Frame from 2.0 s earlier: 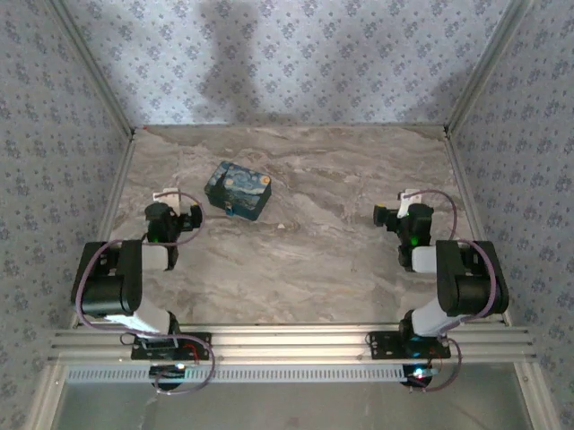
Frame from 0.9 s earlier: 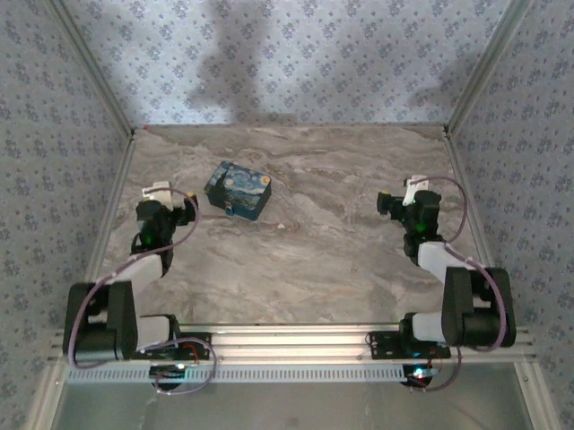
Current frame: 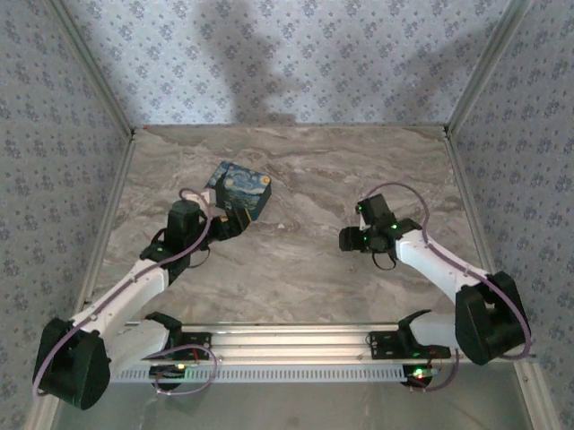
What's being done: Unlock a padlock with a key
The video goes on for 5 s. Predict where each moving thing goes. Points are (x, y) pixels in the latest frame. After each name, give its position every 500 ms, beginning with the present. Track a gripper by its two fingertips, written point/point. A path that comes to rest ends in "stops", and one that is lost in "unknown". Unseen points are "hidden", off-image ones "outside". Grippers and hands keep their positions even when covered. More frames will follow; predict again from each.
small silver key: (353, 268) hidden hidden hidden hidden hidden hidden (317, 215) (313, 213) (309, 213) (281, 194)
robot's left gripper: (221, 218)/(244, 211) (223, 220)/(246, 213) (223, 220)/(246, 213) (222, 220)/(246, 213) (222, 220)/(246, 213) (224, 220)/(247, 211) (253, 211)/(267, 200) (292, 204)/(305, 198) (303, 206)/(309, 203) (305, 203)/(305, 203) (276, 186)/(276, 186)
robot's right gripper: (344, 241)/(365, 241) (343, 263)/(357, 262) (347, 266)/(358, 266) (347, 270)/(356, 269) (350, 272)/(355, 272) (353, 266)/(354, 266) (336, 233)/(337, 233) (316, 218)/(317, 217) (314, 217)/(315, 217) (311, 217)/(314, 216) (322, 205)/(336, 202)

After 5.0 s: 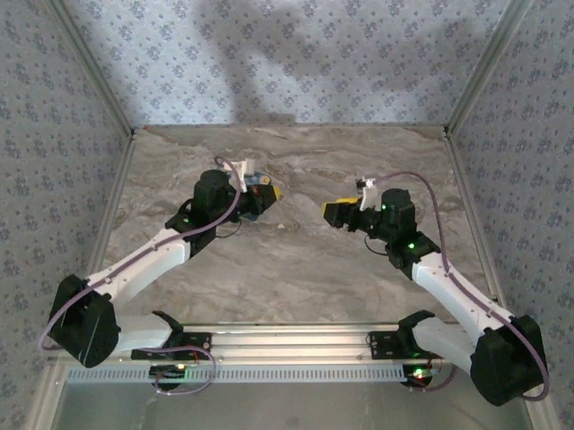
Starry Night patterned box: (238, 191) (238, 191) (238, 191) (238, 191) (238, 191) (238, 191) (238, 191) (244, 194) (267, 203) (288, 205) (296, 204)
small teal padlock: hidden hidden hidden hidden hidden (229, 210) (229, 210) (235, 212) (255, 221) (276, 224) (283, 223)
small silver key: (281, 194) (282, 200) (285, 204) (285, 204) (285, 205) (310, 211) hidden hidden hidden hidden hidden
robot's left gripper: (276, 186)/(276, 186) (276, 191)/(276, 191) (280, 194)/(280, 194) (280, 195)/(280, 195) (270, 193)/(278, 193) (239, 172)/(259, 172) (249, 181)/(269, 184) (256, 186)/(275, 190) (280, 197)/(299, 203) (303, 203)/(322, 208) (309, 198)/(328, 203)
robot's right gripper: (322, 205)/(336, 202) (302, 213)/(313, 206) (282, 209)/(288, 203) (282, 206)/(284, 205) (288, 208)/(288, 208) (317, 212)/(318, 212) (331, 222)/(332, 221) (340, 220)/(340, 220) (359, 216)/(360, 216) stops

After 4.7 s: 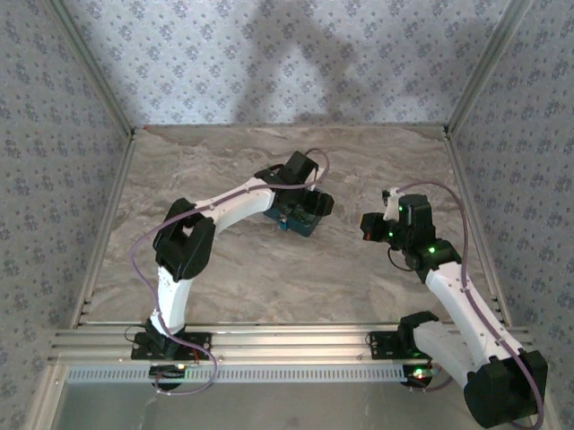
small teal padlock: (283, 223) (283, 223) (283, 223) (283, 223) (283, 223) (283, 223) hidden hidden hidden hidden (297, 230)
robot's left gripper: (309, 200)/(328, 205) (300, 185)/(322, 191) (237, 189)/(262, 192) (231, 212)/(252, 212) (250, 219)/(268, 220) (265, 215)/(281, 218) (274, 217)/(288, 222) (283, 220)/(292, 223) (285, 220)/(292, 223) (287, 220)/(291, 221) (291, 225)/(296, 226)
robot's right gripper: (362, 218)/(362, 218) (357, 221)/(358, 222) (336, 221)/(337, 221) (315, 208)/(316, 208) (308, 206)/(308, 206) (308, 205)/(309, 205) (307, 204)/(307, 204) (307, 203)/(308, 203) (306, 204)/(307, 204) (305, 204)/(306, 204) (312, 215)/(312, 215)

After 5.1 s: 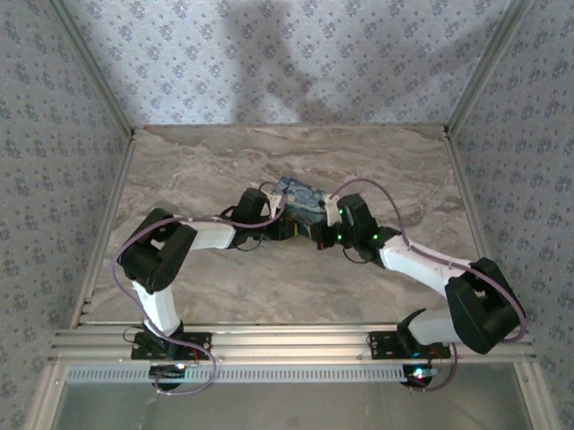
robot's right gripper: (310, 228)/(311, 228) (311, 248)/(312, 248) (308, 246)/(308, 246) (310, 247)/(311, 247) (308, 245)/(309, 244) stops

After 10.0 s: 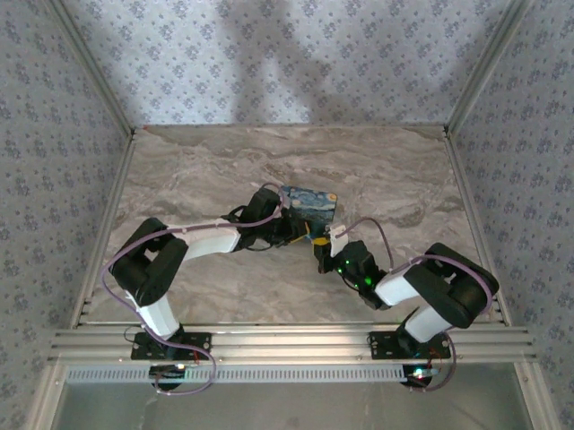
Starry Night patterned box: (307, 211) (305, 210) (303, 208) (302, 207) (301, 206) (300, 205) (299, 203) (298, 202) (299, 206) stops
small teal padlock: (309, 234) (308, 232) (306, 229) (305, 228) (305, 227) (304, 225) (304, 222) (304, 222) (306, 228) (302, 232) (298, 234)
small silver key: (312, 238) (311, 236) (309, 234) (309, 232) (309, 231) (308, 229) (306, 226) (306, 225) (308, 231) hidden hidden
robot's left gripper: (303, 231)/(307, 228) (303, 230)/(307, 227) (301, 227)/(305, 224) (300, 226)/(304, 223) (300, 224)/(304, 222) (299, 223)/(303, 220) (299, 221)/(303, 218) (298, 219)/(302, 216) (301, 229)/(307, 225) (286, 231)/(299, 224) (282, 234)/(291, 226)
robot's right gripper: (314, 241)/(315, 241) (313, 240)/(313, 239) (311, 235)/(312, 235) (311, 233)/(312, 233) (310, 232)/(310, 231) (309, 229)/(310, 228) (308, 226)/(308, 226) (305, 223)/(305, 223) (309, 234)/(310, 234) (308, 236)/(309, 236) (304, 240)/(304, 240)

